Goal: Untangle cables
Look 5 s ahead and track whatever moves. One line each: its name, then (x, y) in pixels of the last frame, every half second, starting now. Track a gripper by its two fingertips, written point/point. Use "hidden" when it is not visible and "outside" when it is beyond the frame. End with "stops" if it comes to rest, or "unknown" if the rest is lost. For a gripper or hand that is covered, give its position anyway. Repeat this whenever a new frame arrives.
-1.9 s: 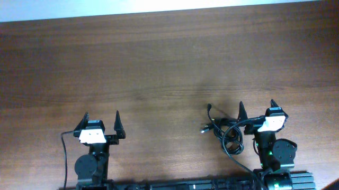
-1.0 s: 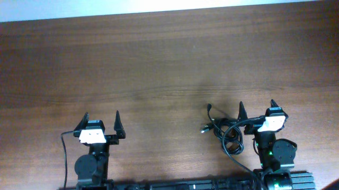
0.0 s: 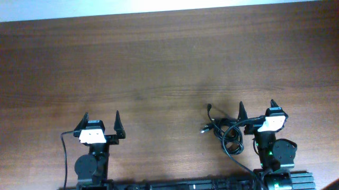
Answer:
tangled black cable bundle: (226, 133) (226, 133) (226, 133) (226, 133) (222, 129) (206, 107) (190, 86) (173, 78) (164, 73) (160, 68) (133, 53)
robot's left gripper: (88, 113)/(116, 111) (83, 109)/(114, 109) (88, 100)/(119, 102) (89, 102)/(119, 103) (89, 102)/(119, 103) (89, 100)/(119, 101) (107, 97)/(134, 104) (132, 87)/(154, 107) (158, 81)/(175, 106) (157, 85)/(158, 85) (136, 73)/(136, 74)
robot's right gripper: (242, 103)/(270, 100) (242, 103)/(270, 100) (235, 108)/(263, 98) (225, 105)/(249, 108) (210, 120)/(231, 125) (212, 131)/(226, 133) (185, 91)/(185, 91) (176, 66)/(176, 66) (169, 68)/(169, 68) (176, 64)/(175, 67) (189, 75)/(203, 76)

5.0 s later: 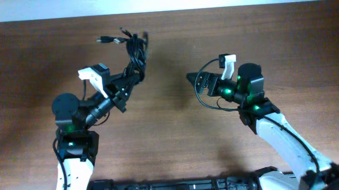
tangled black cable bundle: (133, 53) (160, 69) (176, 78) (185, 88) (187, 89) (165, 58) (155, 39) (189, 71) (198, 82) (185, 66) (177, 56)
robot's left gripper: (136, 73)/(136, 74) (149, 90)/(150, 91) (167, 95)/(167, 97) (180, 102)/(181, 104) (185, 118)/(185, 120) (173, 75)/(174, 76) (149, 53)/(150, 54) (180, 91)/(181, 93) (183, 101)/(184, 103) (165, 65)/(166, 66) (168, 72)/(169, 73)
robot's right gripper: (189, 75)/(203, 76) (201, 80)/(225, 64) (191, 97)/(207, 74) (194, 93)/(200, 81) (198, 87)/(198, 87) (204, 77)/(204, 77) (192, 96)/(205, 74) (196, 91)/(204, 77) (205, 78)/(206, 77) (204, 78)/(204, 78) (196, 86)/(214, 67)

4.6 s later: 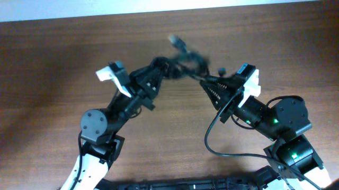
tangled black cable bundle: (181, 62) (176, 54) (172, 46) (184, 59) (185, 59) (186, 60) (184, 60) (182, 60) (188, 65) (191, 78) (197, 75)
robot's left gripper: (162, 62)/(163, 63) (171, 77)/(172, 78) (162, 65)/(163, 66) (166, 72)/(167, 73) (173, 82)/(173, 83) (161, 62)/(162, 63) (160, 64)/(161, 65) (166, 74)/(166, 75) (172, 77)/(172, 78) (176, 84)/(177, 86) (169, 72)/(170, 74)
robot's right gripper: (202, 81)/(204, 78) (198, 84)/(214, 65) (192, 89)/(192, 88) (187, 87)/(199, 67) (191, 78)/(195, 70) (190, 84)/(190, 83) (191, 75)/(204, 62) (185, 68)/(200, 57) (198, 87)/(212, 69) (204, 81)/(207, 77) (195, 91)/(204, 77)

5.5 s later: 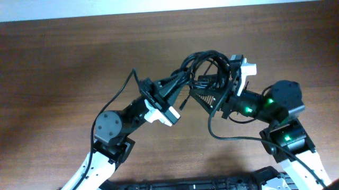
tangled black cable bundle: (203, 72) (202, 76) (201, 91) (194, 88) (190, 80) (185, 71) (185, 67) (190, 72) (195, 77) (194, 75) (194, 68)
robot's left gripper: (185, 75)/(186, 76) (192, 93)/(193, 94) (163, 93)/(164, 94) (182, 94)/(183, 95) (187, 99)/(188, 100) (155, 59)/(156, 59) (170, 69)/(170, 68) (183, 82)/(183, 82) (185, 85)/(185, 85) (183, 81)/(184, 81) (179, 74)/(179, 74)
robot's right gripper: (191, 90)/(199, 78) (214, 65)/(226, 56) (238, 59)/(253, 60) (223, 89)/(225, 74) (222, 88)/(222, 78) (219, 79)/(233, 68) (221, 74)/(245, 58) (219, 66)/(220, 65) (210, 64)/(211, 64) (219, 59)/(221, 58) (210, 79)/(226, 59)

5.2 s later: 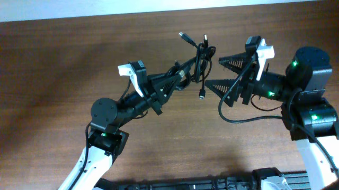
tangled black cable bundle: (195, 66) (201, 72) (200, 70) (200, 68) (200, 71) (202, 81) (205, 91) (204, 96) (198, 95) (195, 91) (196, 88)
robot's left gripper: (180, 74)/(180, 75) (185, 84)/(186, 85) (177, 73)/(178, 74) (183, 90)/(183, 91) (175, 70)/(176, 71) (164, 72)/(165, 72) (166, 79)/(166, 80) (174, 88)/(174, 89) (173, 88)/(174, 89) (168, 79)/(169, 79) (176, 91)/(176, 92)
robot's right gripper: (207, 82)/(219, 61) (209, 76)/(212, 67) (209, 71)/(209, 71) (209, 67)/(209, 66) (222, 67)/(233, 67) (235, 74)/(261, 82) (215, 78)/(237, 57) (217, 72)/(217, 72) (279, 47)/(279, 47) (246, 71)/(260, 61) (200, 72)/(212, 49)

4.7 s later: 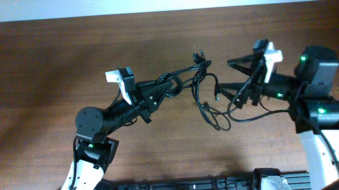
tangled black cable bundle: (197, 88) (196, 88) (198, 94) (179, 92) (167, 92) (172, 94) (175, 94) (191, 99) (198, 108) (200, 119) (204, 121)
robot's left gripper: (170, 81)/(171, 81) (177, 91)/(177, 92) (177, 99)/(177, 100) (155, 68)/(156, 68) (153, 58)/(153, 58) (163, 64)/(164, 64) (139, 59)/(140, 59) (173, 91)/(174, 92) (169, 90)/(169, 90) (180, 106)/(180, 107) (189, 106)/(189, 108)
robot's right gripper: (217, 85)/(228, 63) (203, 58)/(225, 49) (200, 79)/(206, 61) (200, 82)/(200, 81) (179, 90)/(180, 89) (175, 93)/(175, 91) (184, 89)/(195, 70) (211, 61)/(238, 56) (222, 67)/(252, 59) (194, 126)/(195, 89) (191, 108)/(191, 107)

